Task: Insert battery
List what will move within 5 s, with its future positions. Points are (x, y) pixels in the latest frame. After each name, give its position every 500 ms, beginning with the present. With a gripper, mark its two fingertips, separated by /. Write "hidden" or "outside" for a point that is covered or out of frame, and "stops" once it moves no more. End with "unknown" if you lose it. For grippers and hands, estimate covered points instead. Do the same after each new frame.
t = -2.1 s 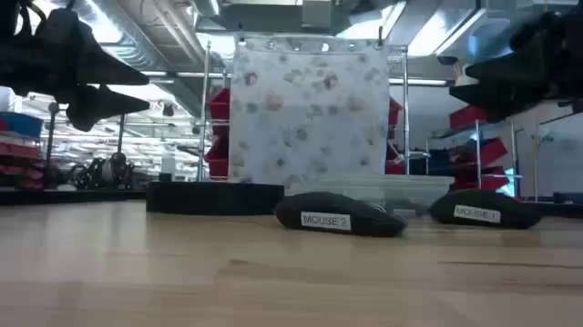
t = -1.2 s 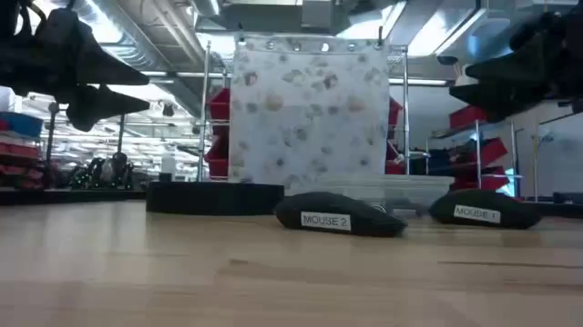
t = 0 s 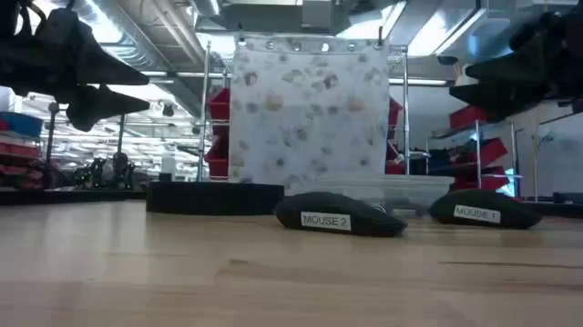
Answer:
left gripper: (148, 80)/(149, 105) (166, 18)/(171, 49) (250, 3)/(248, 35) (282, 49)/(283, 61) (310, 114)/(308, 112) (319, 187)/(332, 178) (336, 211)/(343, 193) (330, 217)/(339, 197) (324, 223)/(334, 202) (320, 228)/(329, 207) (323, 227)/(325, 210)

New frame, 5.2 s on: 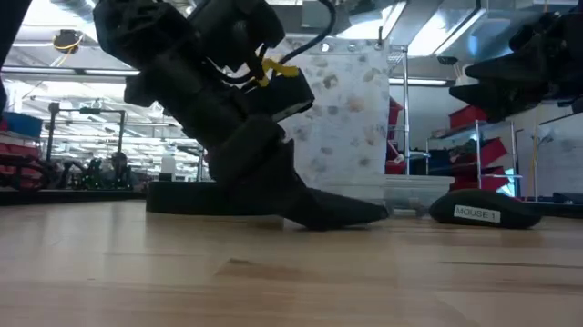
AA battery: hidden hidden hidden hidden hidden hidden (370, 193) (373, 152) (403, 179) (408, 223) (400, 229)
left gripper: (324, 226)/(323, 211) (332, 225)/(324, 211) (334, 219)/(321, 210) (327, 220)/(317, 210) (323, 221)/(314, 210) (320, 221)/(311, 210) (316, 222)/(307, 210) (304, 222)/(297, 210) (293, 222)/(288, 210) stops
right gripper: (465, 71)/(449, 91) (463, 63)/(445, 84) (448, 46)/(437, 78) (396, 119)/(389, 129) (371, 181)/(361, 177) (379, 209)/(364, 206) (376, 204)/(367, 201) (375, 156)/(369, 151) (397, 184)/(387, 178) (417, 202)/(398, 196) (426, 218)/(405, 209)

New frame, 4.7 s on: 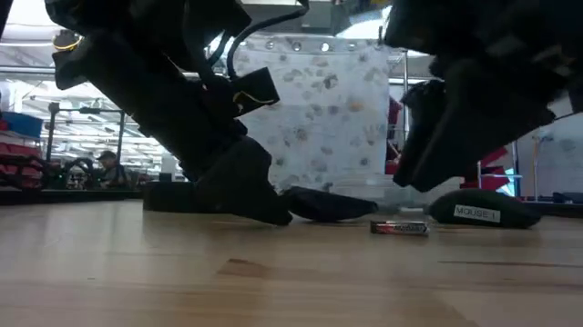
AA battery: (399, 228) (401, 230) (391, 229) (340, 142) (322, 180) (318, 192) hidden hidden hidden hidden hidden
left gripper: (289, 222)/(284, 211) (289, 222)/(284, 211) (289, 222)/(284, 211) (288, 222)/(284, 211) (298, 220)/(292, 210) (302, 221)/(295, 210) (304, 223)/(297, 210) (306, 220)/(302, 203) (302, 219)/(305, 194) (302, 219)/(305, 194) (292, 221)/(299, 198)
right gripper: (422, 190)/(398, 183) (428, 237)/(410, 226) (407, 236)/(401, 225) (352, 144)/(348, 139) (332, 182)/(327, 176) (330, 193)/(325, 188) (325, 194)/(321, 190) (315, 193)/(311, 188) (305, 191)/(302, 186) (305, 191)/(302, 186) (300, 191)/(296, 186)

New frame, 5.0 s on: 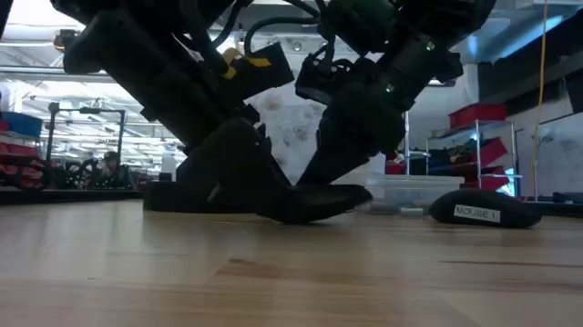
black mouse labelled MOUSE 2: (317, 203) (315, 202) (313, 200) (314, 201) (305, 204) stops
AA battery: (385, 210) (385, 210) (385, 210) (385, 210) (385, 210) (385, 210) (385, 210) (385, 210) (382, 209) (380, 207) (377, 187)
left gripper: (292, 221)/(299, 198) (291, 223)/(297, 198) (293, 226)/(295, 198) (295, 226)/(295, 198) (290, 225)/(292, 199) (289, 225)/(289, 197) (328, 160)/(331, 153) (311, 124)/(316, 115) (272, 123)/(277, 115) (249, 123)/(254, 114) (249, 123)/(254, 114)
right gripper: (300, 191)/(296, 186) (297, 190)/(293, 185) (293, 189)/(290, 185) (303, 186)/(300, 183) (291, 193)/(288, 189) (298, 164)/(294, 160) (368, 142)/(359, 135) (390, 193)/(375, 190) (385, 205)/(372, 201) (382, 210)/(371, 206) (380, 190)/(373, 186)

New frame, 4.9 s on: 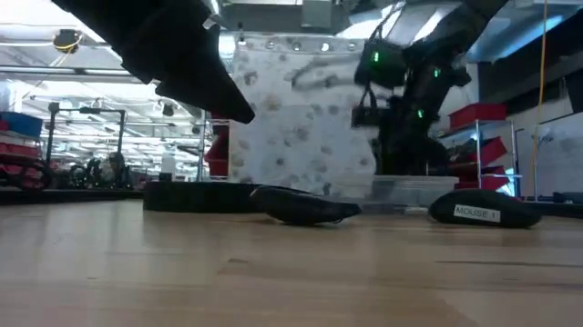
black mouse labelled MOUSE 2: (305, 205) (305, 205) (305, 205) (305, 205) (305, 205) (298, 205) (295, 205) (286, 205) stops
AA battery: (378, 204) (374, 115) (500, 232) (441, 230) (378, 227) (343, 224) (340, 224) (366, 224) (428, 224) (471, 224) (493, 224)
right gripper: (381, 207)/(373, 203) (377, 122)/(372, 114) (516, 239)/(492, 233) (490, 218)/(449, 204) (423, 204)/(392, 191) (363, 212)/(345, 204) (341, 193)/(322, 180) (327, 220)/(318, 207) (414, 221)/(397, 204) (536, 203)/(522, 190) (523, 225)/(512, 214)

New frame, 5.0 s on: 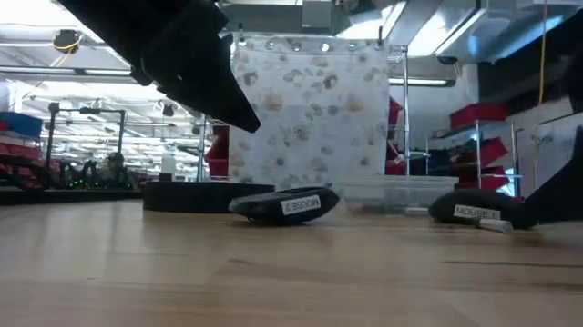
black mouse labelled MOUSE 2: (284, 205) (284, 205) (284, 205) (284, 205) (284, 205) (284, 205) (284, 205) (284, 205) (284, 205) (297, 205) (301, 205)
AA battery: (493, 224) (479, 224) (479, 223) (487, 223) hidden (455, 222) (416, 200) (366, 173) (370, 183) (380, 194) (401, 213)
left gripper: (254, 132)/(260, 124) (254, 132)/(260, 124) (253, 133)/(259, 125) (237, 152)/(244, 144) (238, 152)/(243, 145) (239, 152)/(245, 144) (240, 155)/(245, 148) (240, 160)/(246, 153) (224, 211)/(223, 197) (269, 220)/(256, 202) (277, 217)/(263, 200)
right gripper: (523, 225)/(512, 214) (479, 231)/(474, 222) (527, 228)/(507, 216) (505, 208)/(498, 197) (478, 225)/(472, 215) (460, 228)/(455, 219) (421, 205)/(414, 196) (375, 177)/(367, 168) (378, 187)/(371, 179) (388, 198)/(381, 189) (420, 215)/(397, 201)

